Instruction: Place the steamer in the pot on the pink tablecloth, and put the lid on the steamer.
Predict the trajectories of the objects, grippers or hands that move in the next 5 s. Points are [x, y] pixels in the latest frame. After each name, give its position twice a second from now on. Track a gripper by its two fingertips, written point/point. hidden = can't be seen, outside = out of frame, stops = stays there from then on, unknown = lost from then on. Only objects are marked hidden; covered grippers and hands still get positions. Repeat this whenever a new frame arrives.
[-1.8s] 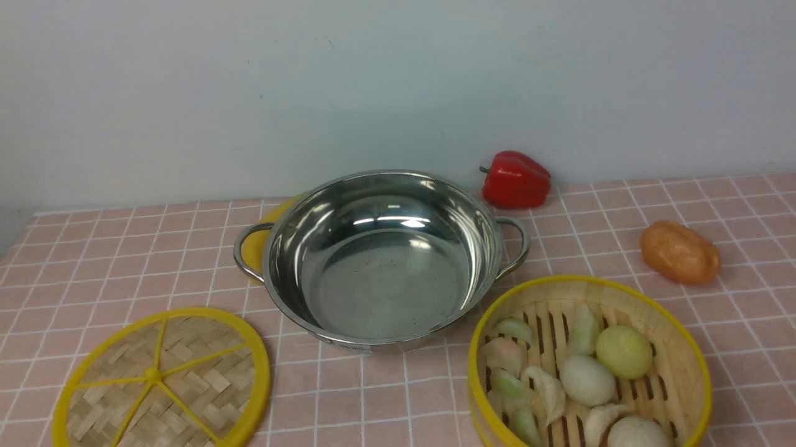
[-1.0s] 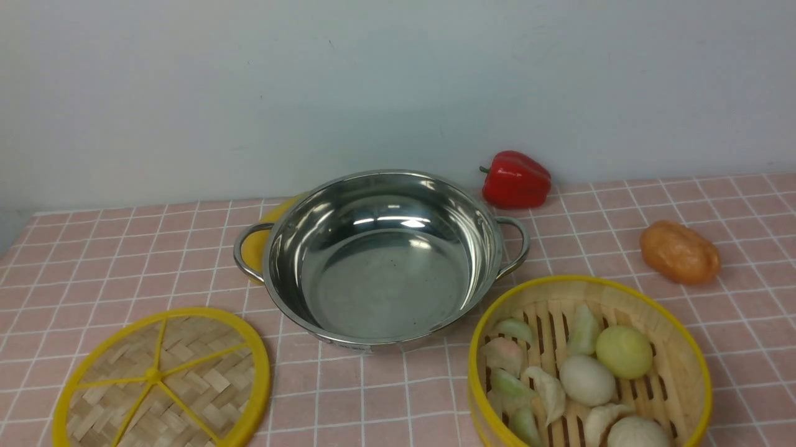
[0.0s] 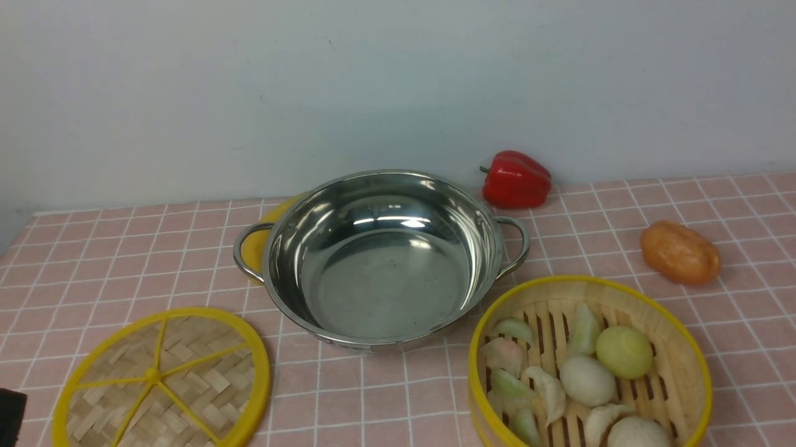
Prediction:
yellow-rimmed bamboo steamer with dumplings: [591, 380] [591, 380] [591, 380] [591, 380] [591, 380] [617, 398] [534, 287] [409, 177] [383, 238] [382, 256] [381, 257]
robot's left gripper: [14, 414]/[20, 398] outside outside/[4, 281] outside outside outside outside outside outside outside [40, 403]/[76, 398]
robot's right gripper: outside outside outside [688, 324]/[715, 324] [689, 334]/[716, 334] [693, 370]/[700, 370] [758, 299]/[766, 298] [493, 146]/[499, 145] [459, 210]/[464, 209] [456, 224]/[465, 222] [442, 165]/[481, 156]

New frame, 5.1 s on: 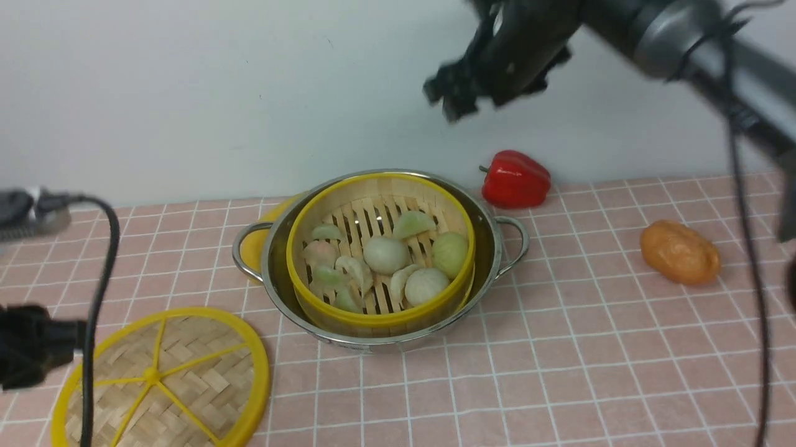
yellow-rimmed woven bamboo lid: [162, 387] [162, 387] [162, 387] [162, 387] [150, 393] [142, 254] [212, 182] [329, 220] [378, 243] stops
robot's left gripper: [34, 371]/[70, 366] [91, 339]/[122, 335] [130, 363]/[157, 359] [142, 375]/[168, 371] [148, 379]/[162, 376] [56, 255]/[73, 256] [316, 150]/[330, 154] [369, 202]/[381, 206] [373, 212]/[385, 216] [369, 208]/[386, 214] [298, 59]/[365, 79]
robot's right gripper: [449, 126]/[492, 116] outside outside outside outside outside outside outside outside outside outside

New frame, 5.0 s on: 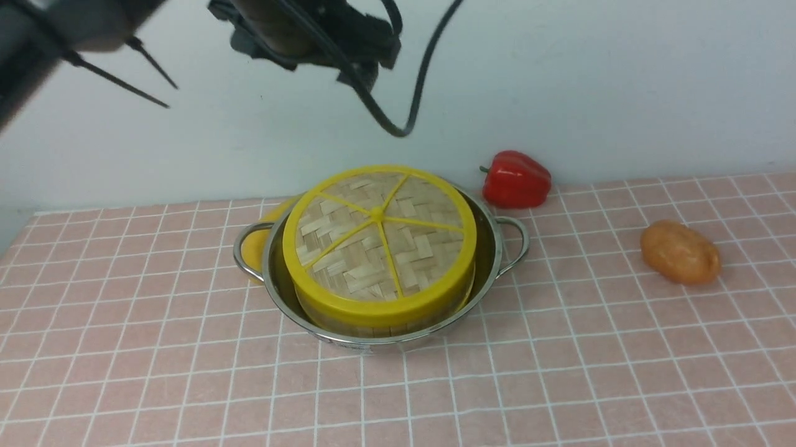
robot's left gripper: [298, 59]/[365, 79] outside [164, 33]/[164, 33] outside [43, 407]/[47, 409] [13, 445]/[20, 445] outside outside outside stops

